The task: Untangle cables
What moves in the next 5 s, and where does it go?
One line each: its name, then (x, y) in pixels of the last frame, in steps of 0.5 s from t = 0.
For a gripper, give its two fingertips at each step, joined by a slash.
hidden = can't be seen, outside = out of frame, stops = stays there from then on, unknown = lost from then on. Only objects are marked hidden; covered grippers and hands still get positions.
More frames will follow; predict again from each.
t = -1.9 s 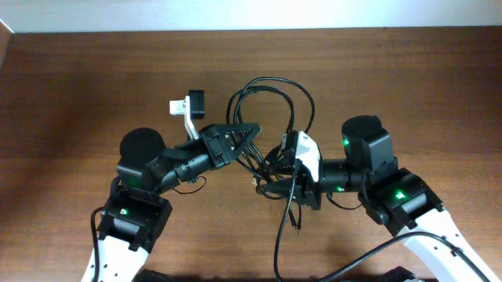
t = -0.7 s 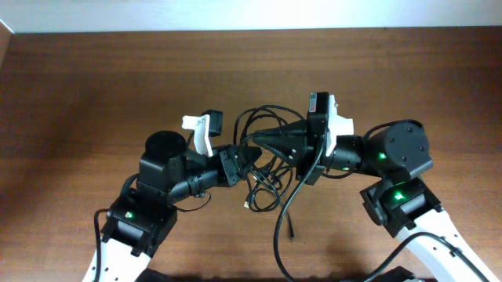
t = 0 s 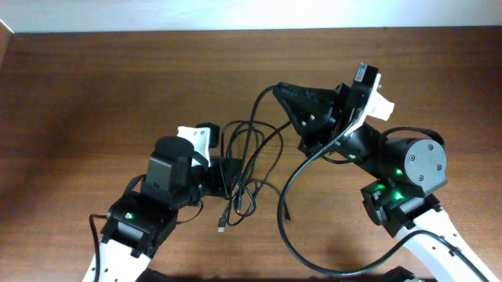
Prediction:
black cable: (255, 153) (261, 164) (256, 160) (247, 151) (242, 146) (237, 142) (231, 137) (250, 135) (262, 133) (247, 133) (254, 153)
black cable: (249, 163) (259, 169) (251, 154) (243, 135) (242, 128) (240, 126) (238, 124) (256, 120) (268, 118) (254, 119) (254, 138)
black cable: (253, 176) (258, 185) (252, 175) (245, 160) (238, 159) (227, 164) (216, 168) (234, 162) (250, 156) (251, 157) (244, 171)
robot's left gripper: (238, 160)/(238, 160) (252, 170)/(252, 170) (235, 159)/(235, 159) (233, 129)/(233, 129) (236, 129)/(236, 129) (235, 140)/(235, 140) (226, 128)/(226, 128) (236, 109)/(236, 109) (260, 129)/(260, 129) (241, 119)/(241, 119) (212, 125)/(236, 121)
robot's right gripper: (278, 89)/(278, 89) (330, 59)/(330, 59) (326, 88)/(356, 80) (259, 141)/(276, 137) (238, 147)/(238, 147) (299, 77)/(299, 77) (327, 79)/(328, 83) (252, 130)/(265, 136) (256, 126)/(256, 126) (356, 112)/(356, 112) (330, 124)/(341, 129)

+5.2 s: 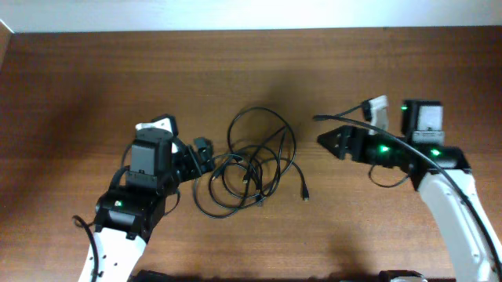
black cable: (259, 166) (259, 164) (272, 162) (280, 166) (291, 162) (314, 141) (328, 98) (459, 103) (493, 193) (493, 196) (494, 199)
black cable: (257, 152) (253, 152) (261, 154) (271, 157) stops
robot's left gripper: (176, 155)/(212, 143) (150, 190)/(188, 177) stops
robot's right gripper: (317, 139)/(337, 143) (264, 152)/(264, 152) (282, 140)/(288, 139) (290, 145)/(312, 148) (332, 156)/(332, 156) (352, 102)/(352, 102) (354, 3)/(354, 3) outside outside (422, 60)/(449, 79) (309, 141)/(340, 141)

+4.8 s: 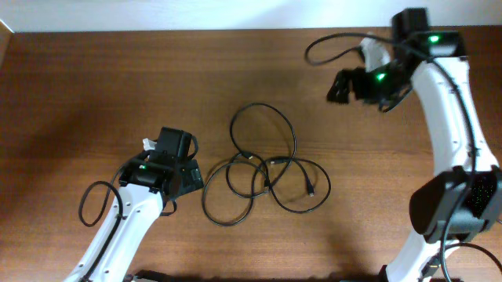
black cable: (275, 157) (275, 157) (281, 118) (299, 83) (363, 67) (395, 81) (424, 98) (450, 119) (477, 139) stops
black cable: (249, 184) (249, 184) (253, 174) (256, 166) stops
robot's right gripper: (329, 97)/(361, 99) (291, 122)/(320, 116) (273, 142)/(279, 140) (312, 32)/(312, 32) (404, 8)/(404, 8) (467, 28)/(467, 28) (500, 44)/(500, 44) outside (346, 106)/(371, 118) (295, 124)/(327, 118) (268, 146)/(281, 147)

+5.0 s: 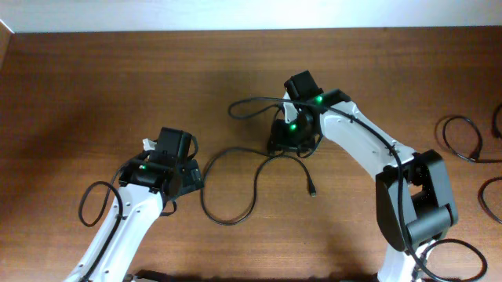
black cable: (256, 168) (320, 111) (413, 87) (424, 90) stops
robot's left gripper: (152, 191)/(190, 178) (152, 191)/(190, 178) (152, 191)/(190, 178) (152, 191)/(190, 178) (152, 191)/(190, 178) (152, 191)/(190, 178) (162, 169)/(200, 164) (156, 157)/(199, 164) (160, 168)/(201, 177) (150, 170)/(192, 173) (150, 170)/(192, 173)
robot's right gripper: (268, 146)/(281, 147) (379, 29)/(379, 29) outside (440, 65)/(473, 85) (417, 79)/(463, 87) stops

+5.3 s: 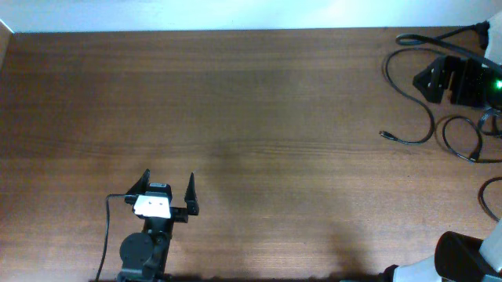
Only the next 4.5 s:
robot's right gripper: (414, 81)/(459, 89) (414, 81)/(459, 89) (437, 64)/(492, 68) (402, 121)/(454, 118) (379, 160)/(426, 155) (374, 170)/(417, 167) (362, 170)/(404, 167) stops

